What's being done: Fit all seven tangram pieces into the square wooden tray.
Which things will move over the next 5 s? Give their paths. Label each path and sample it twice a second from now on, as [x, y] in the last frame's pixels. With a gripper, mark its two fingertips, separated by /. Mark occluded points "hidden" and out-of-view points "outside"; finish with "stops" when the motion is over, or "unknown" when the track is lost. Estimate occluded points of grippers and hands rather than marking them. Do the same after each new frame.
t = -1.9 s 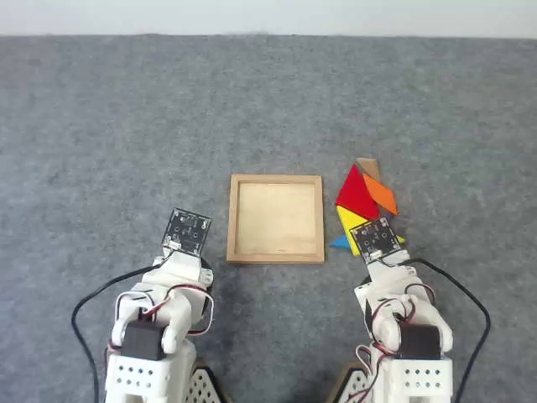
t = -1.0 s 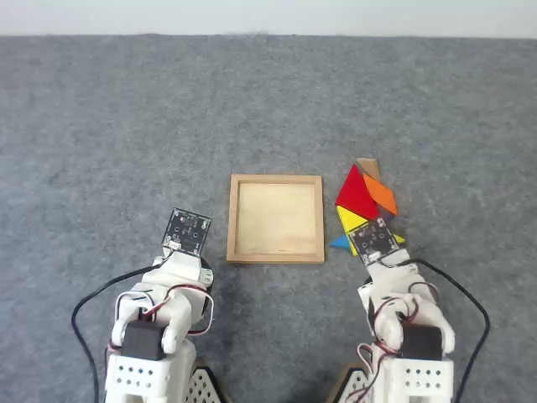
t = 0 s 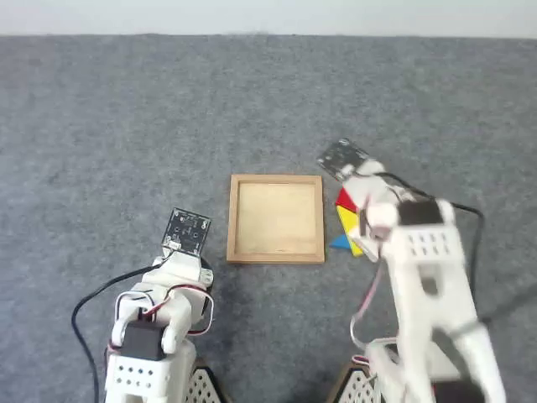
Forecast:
yellow large triangle: [365, 233] hidden hidden [369, 244] hidden hidden hidden hidden hidden hidden hidden
right gripper: [370, 228]/[378, 222] [345, 233]/[357, 220] [346, 241]/[363, 220] [350, 241]/[366, 224] [360, 252]/[375, 235] [370, 263]/[384, 246] [377, 262]/[390, 245] [380, 257]/[394, 241] [379, 232]/[394, 217] [336, 210]/[348, 193] [285, 202]/[294, 182]

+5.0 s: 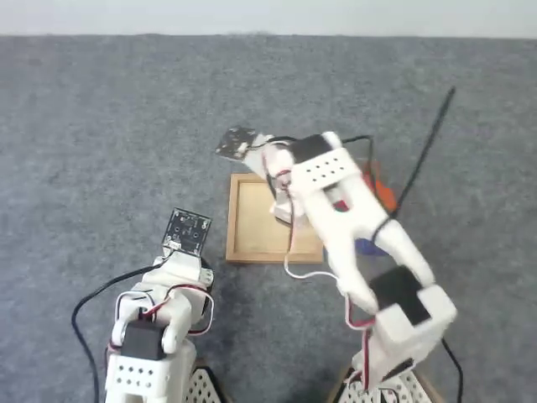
red large triangle: [354, 195] [354, 195] [354, 195] [354, 195] [354, 195] [354, 195] [354, 195] [354, 195] [354, 193] [353, 187] [347, 179]
right gripper: [285, 202]/[294, 182] [280, 201]/[287, 181] [275, 200]/[280, 179] [269, 199]/[274, 178] [286, 196]/[299, 178] [302, 193]/[324, 179] [318, 190]/[349, 179] [324, 198]/[355, 187] [328, 199]/[357, 189] [328, 192]/[356, 183] [330, 188]/[358, 178]

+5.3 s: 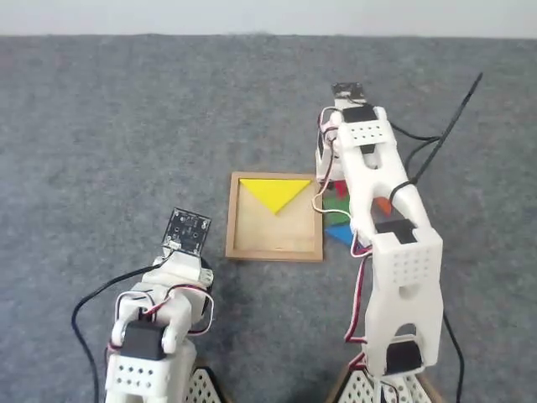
right gripper: [331, 186]/[359, 175] [332, 185]/[359, 174] [329, 184]/[353, 173] [328, 180]/[353, 168] [328, 174]/[351, 161] [329, 172]/[350, 156] [330, 172]/[348, 155] [332, 171]/[352, 155] [332, 171]/[352, 156] [331, 172]/[352, 158] [327, 176]/[348, 162]

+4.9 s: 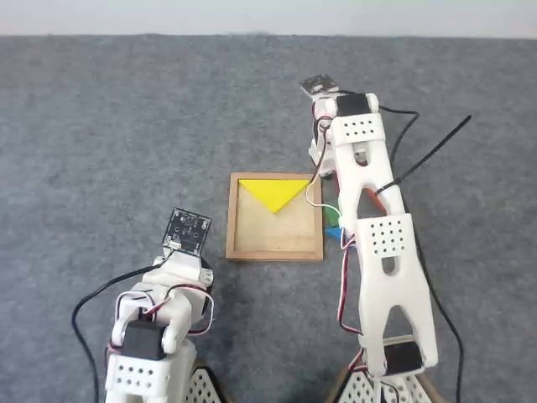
red large triangle: [346, 175] [341, 177] [341, 177] [346, 178] [344, 179] [342, 182] [341, 183] [341, 183] [340, 183] [336, 183] [333, 183]
right gripper: [328, 176]/[349, 162] [325, 177]/[346, 163] [324, 170]/[346, 156] [331, 173]/[353, 160] [330, 172]/[354, 160] [328, 168]/[353, 156] [331, 154]/[357, 142] [324, 181]/[353, 170] [319, 196]/[349, 185] [318, 193]/[345, 182] [319, 190]/[344, 179]

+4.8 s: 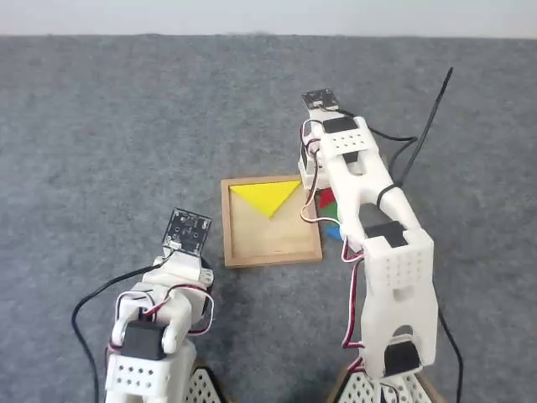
red large triangle: [333, 183] [334, 183] [336, 171] hidden [268, 186] [270, 193] [271, 201] [269, 205] hidden hidden hidden
right gripper: [317, 191]/[343, 180] [321, 187]/[345, 177] [325, 181]/[348, 173] [327, 172]/[350, 164] [280, 200]/[298, 186] [267, 211]/[285, 196] [267, 217]/[284, 201] [264, 223]/[281, 207] [252, 235]/[267, 217] [250, 240]/[265, 221] [260, 239]/[274, 222]

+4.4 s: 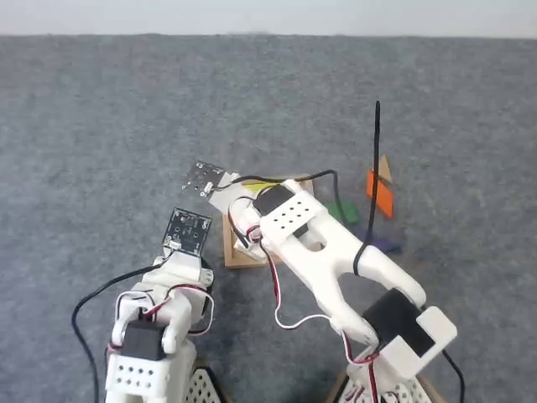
yellow large triangle: [267, 195] [267, 195] [267, 195] [267, 195] [267, 195] [267, 195] [268, 198] [268, 208] stops
red large triangle: hidden hidden hidden [257, 232] [252, 229] [247, 227] [244, 227] [248, 238] stops
square wooden tray: [270, 220] [270, 220] [270, 220] [270, 220] [270, 220] [270, 221] [271, 223] [274, 234] stops
right gripper: [248, 240]/[263, 221] [258, 240]/[272, 222] [267, 239]/[281, 224] [277, 238]/[289, 225] [271, 241]/[283, 228] [266, 244]/[277, 232] [263, 247]/[274, 236] [267, 254]/[278, 242] [310, 238]/[323, 229] [346, 221]/[362, 214] [360, 204]/[379, 198]

